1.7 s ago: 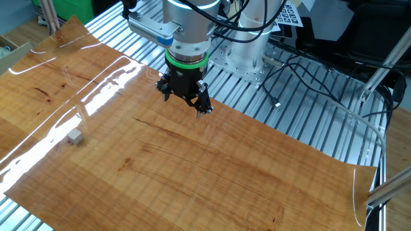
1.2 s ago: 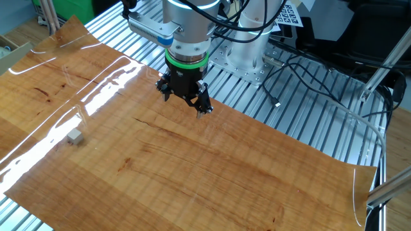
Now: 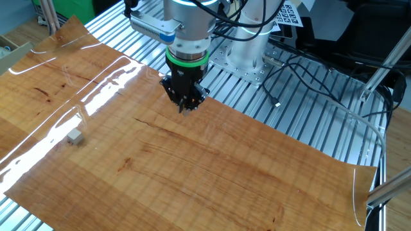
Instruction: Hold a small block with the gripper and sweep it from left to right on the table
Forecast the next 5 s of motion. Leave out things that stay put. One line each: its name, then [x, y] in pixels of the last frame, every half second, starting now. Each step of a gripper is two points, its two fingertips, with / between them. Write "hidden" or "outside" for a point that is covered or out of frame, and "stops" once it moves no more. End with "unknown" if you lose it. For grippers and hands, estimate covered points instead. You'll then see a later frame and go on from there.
gripper: [183, 110]/[183, 110] [183, 110]/[183, 110] [183, 111]/[183, 111] [184, 110]/[184, 110] [183, 110]/[183, 110] [183, 111]/[183, 111] [184, 111]/[184, 111] [197, 122]/[197, 122] stops

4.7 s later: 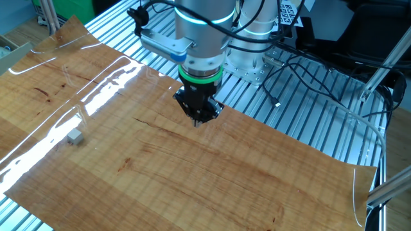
gripper: [197, 124]/[197, 124] [198, 123]/[198, 123] [197, 124]/[197, 124] [194, 122]/[194, 122] [165, 121]/[165, 121] [132, 118]/[132, 118] [110, 118]/[110, 118] [93, 119]/[93, 119] [82, 120]/[82, 120] stops

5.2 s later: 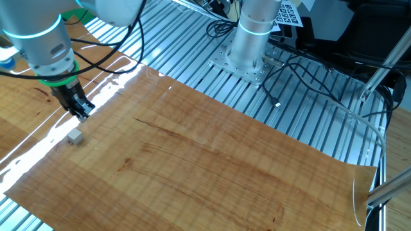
gripper: [83, 120]/[83, 120] [82, 121]/[82, 121] [79, 121]/[79, 121] [65, 126]/[65, 126] [61, 128]/[61, 128] [63, 130]/[63, 130] [64, 133]/[64, 133] [66, 134]/[66, 134] [67, 134]/[67, 134] [67, 135]/[67, 135] [66, 132]/[65, 131]

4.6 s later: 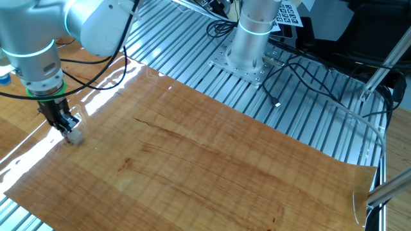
small wooden block: [75, 137] [76, 137] [77, 138] [77, 138] [77, 138] [77, 138] [77, 138] [77, 138] [79, 138] [83, 139] [87, 141]
gripper: [67, 135]/[67, 135] [66, 132]/[65, 131] [69, 132]/[61, 126] [76, 136]/[64, 127] [78, 138]/[69, 131] [81, 140]/[67, 130] [82, 142]/[69, 132] [81, 141]/[72, 134] [81, 140]/[74, 136] [84, 142]/[78, 137] [89, 143]/[83, 138]

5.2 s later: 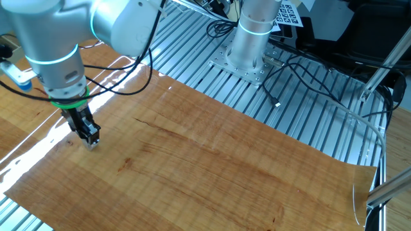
small wooden block: [90, 142] [92, 144] [93, 144] [95, 144] [94, 145] [94, 145] [94, 145] [94, 145] [94, 146] [98, 149] [106, 154]
gripper: [92, 144]/[86, 140] [94, 146]/[89, 141] [96, 147]/[90, 142] [97, 147]/[92, 142] [97, 147]/[92, 142] [97, 147]/[91, 142] [97, 147]/[90, 143] [98, 146]/[91, 142] [98, 148]/[90, 144] [101, 151]/[93, 146] [106, 155]/[99, 151]

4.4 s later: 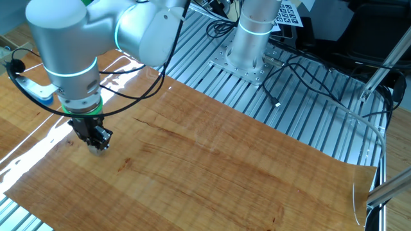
small wooden block: [96, 148] [105, 153] [113, 158] [121, 164] [134, 168] [144, 172] [151, 175] [157, 176] stops
gripper: [100, 150]/[93, 146] [105, 155]/[98, 150] [114, 161]/[107, 156] [125, 166]/[119, 161] [137, 171]/[130, 166] [148, 175]/[141, 169] [155, 178]/[149, 172] [161, 180]/[154, 174] [164, 182]/[155, 173] [170, 181]/[151, 162] [180, 161]/[155, 140]

